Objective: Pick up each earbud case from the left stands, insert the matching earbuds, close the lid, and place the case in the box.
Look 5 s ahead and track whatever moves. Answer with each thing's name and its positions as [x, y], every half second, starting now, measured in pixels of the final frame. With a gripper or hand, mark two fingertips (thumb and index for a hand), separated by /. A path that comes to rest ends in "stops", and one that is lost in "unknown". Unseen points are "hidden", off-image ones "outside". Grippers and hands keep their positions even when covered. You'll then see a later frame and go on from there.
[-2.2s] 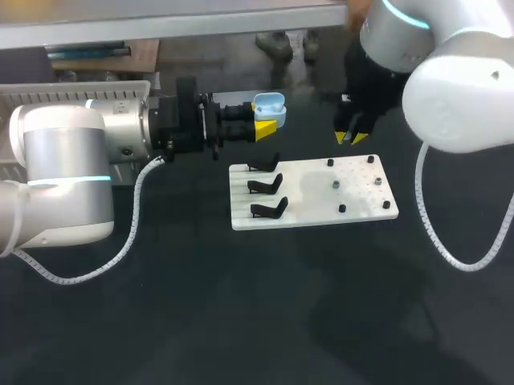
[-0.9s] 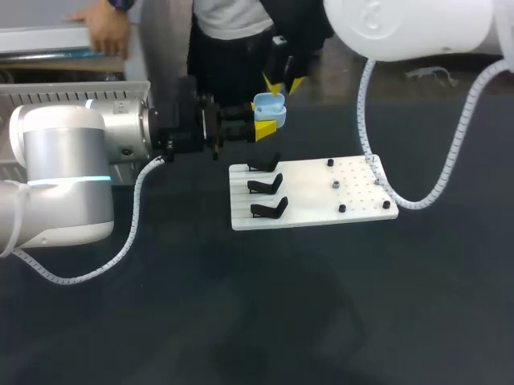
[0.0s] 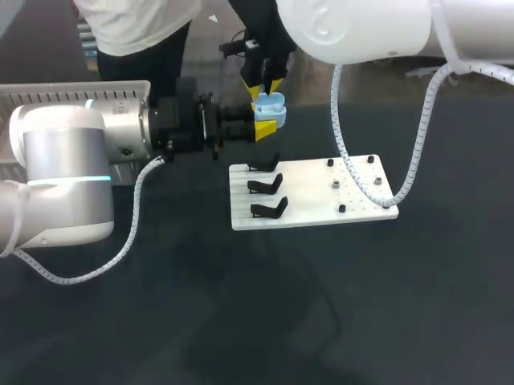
light blue earbud: [262, 96] [264, 98] [266, 99] [266, 101] [265, 101] [264, 103] [265, 105] [265, 107] stops
robot's right gripper: [257, 94]/[266, 91] [260, 95]/[269, 93] [263, 99]/[272, 97] [261, 101]/[270, 99] [260, 99]/[269, 97] [261, 103]/[270, 100] [261, 104]/[270, 102] [261, 105]/[270, 103] [261, 106]/[270, 104] stops

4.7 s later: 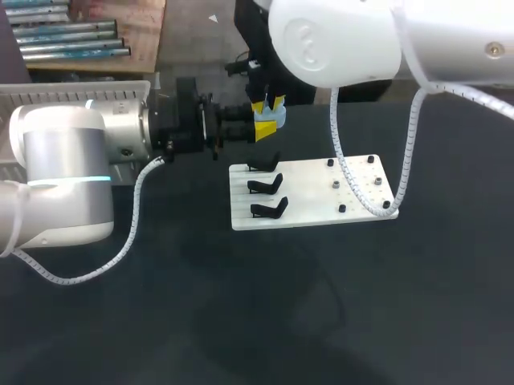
light blue earbud case: [270, 111] [270, 111] [270, 111] [270, 111] [270, 111] [270, 111] [270, 111] [270, 111] [270, 111] [268, 110] [224, 93]
robot's left gripper: [273, 114]/[275, 123] [273, 114]/[275, 123] [273, 114]/[275, 123] [273, 114]/[275, 123] [273, 114]/[275, 123] [273, 114]/[275, 123] [273, 114]/[275, 123] [273, 114]/[275, 123] [273, 114]/[275, 123] [273, 114]/[275, 123] [225, 85]/[228, 94]
robot's right gripper: [261, 109]/[270, 107] [261, 111]/[270, 108] [260, 111]/[270, 108] [257, 112]/[270, 108] [256, 111]/[271, 106] [253, 109]/[271, 104] [251, 97]/[269, 92] [265, 73]/[286, 68] [270, 93]/[289, 90] [271, 99]/[292, 96] [287, 85]/[334, 85]

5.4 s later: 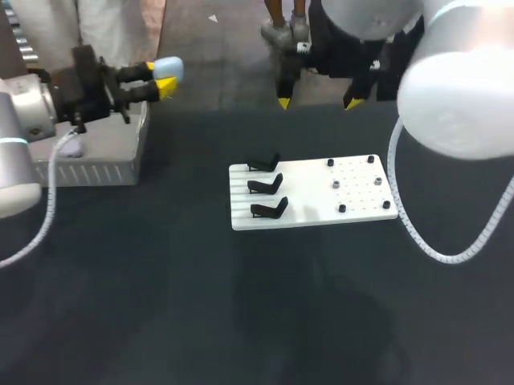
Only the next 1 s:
light blue earbud case: [168, 71] [112, 96] [97, 122]
human hand: outside [154, 8]/[162, 15] [124, 27]/[132, 35]
robot's left gripper: [169, 70]/[174, 79] [111, 96]/[117, 105] [96, 123]/[103, 130]
robot's right gripper: [289, 104]/[346, 105] [288, 111]/[345, 111] [283, 118]/[341, 118]

